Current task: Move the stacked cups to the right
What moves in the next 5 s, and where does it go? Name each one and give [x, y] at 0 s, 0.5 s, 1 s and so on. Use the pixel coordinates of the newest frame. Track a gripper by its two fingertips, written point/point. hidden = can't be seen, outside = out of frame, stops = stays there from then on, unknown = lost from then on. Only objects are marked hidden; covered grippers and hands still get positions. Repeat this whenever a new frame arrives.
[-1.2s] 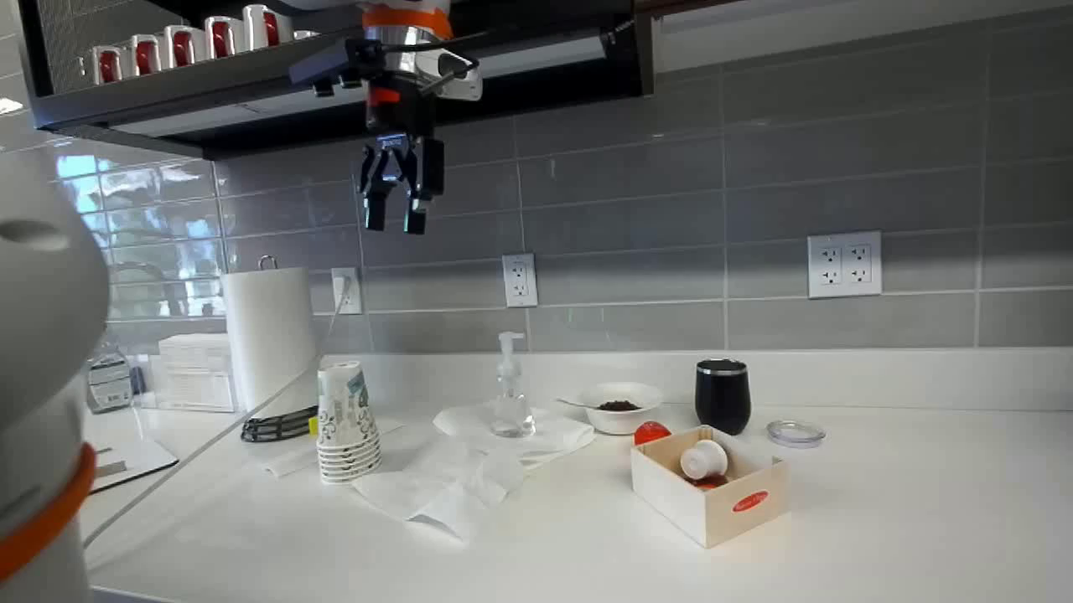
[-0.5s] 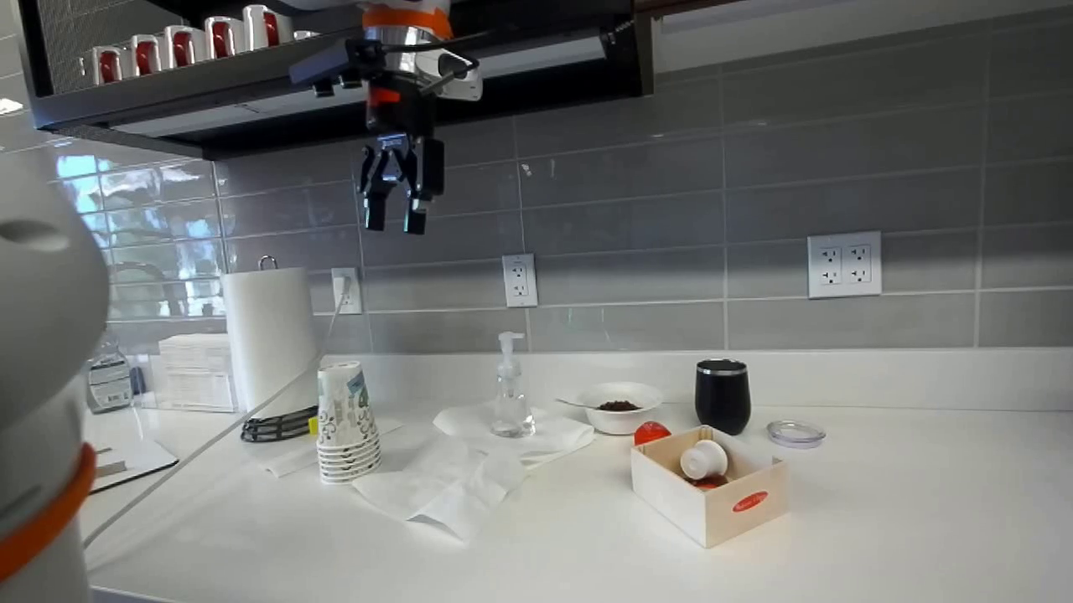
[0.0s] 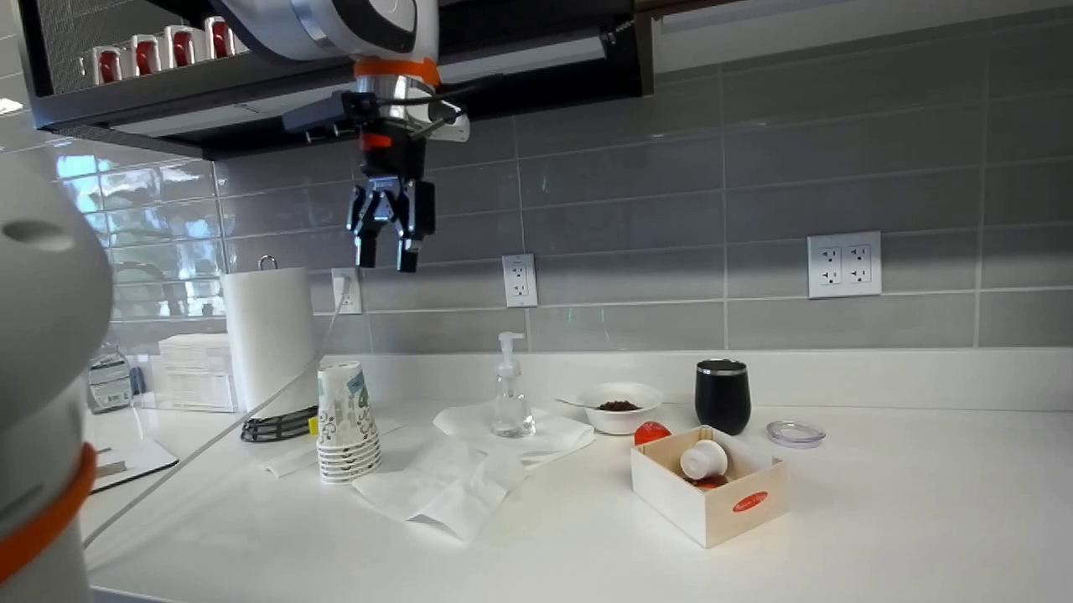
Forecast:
gripper: [407, 273]/[369, 268] [412, 318]/[373, 310] [392, 345]/[349, 336] [357, 356]/[310, 349] [359, 369]/[314, 364] [362, 379]/[318, 375] [362, 390]/[318, 387] [364, 397]/[319, 395] [360, 403]/[323, 402] [361, 401]/[324, 401] [367, 384]/[330, 380]

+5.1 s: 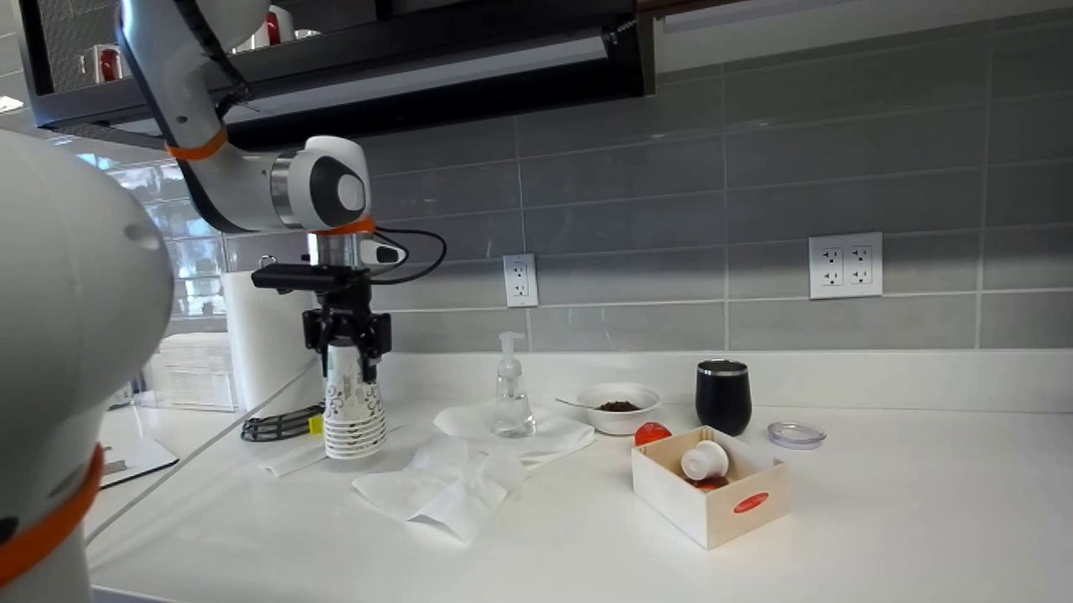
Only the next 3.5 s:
stack of patterned paper cups: [352, 402] [360, 392] [429, 394] [492, 403] [535, 436] [581, 456] [590, 476] [590, 477]
gripper: [369, 380]/[332, 376] [371, 366]/[336, 361] [420, 361]/[395, 351] [494, 374]/[480, 358] [528, 413]/[520, 390] [576, 440]/[565, 410] [587, 459]/[573, 420] [573, 436]/[557, 404]

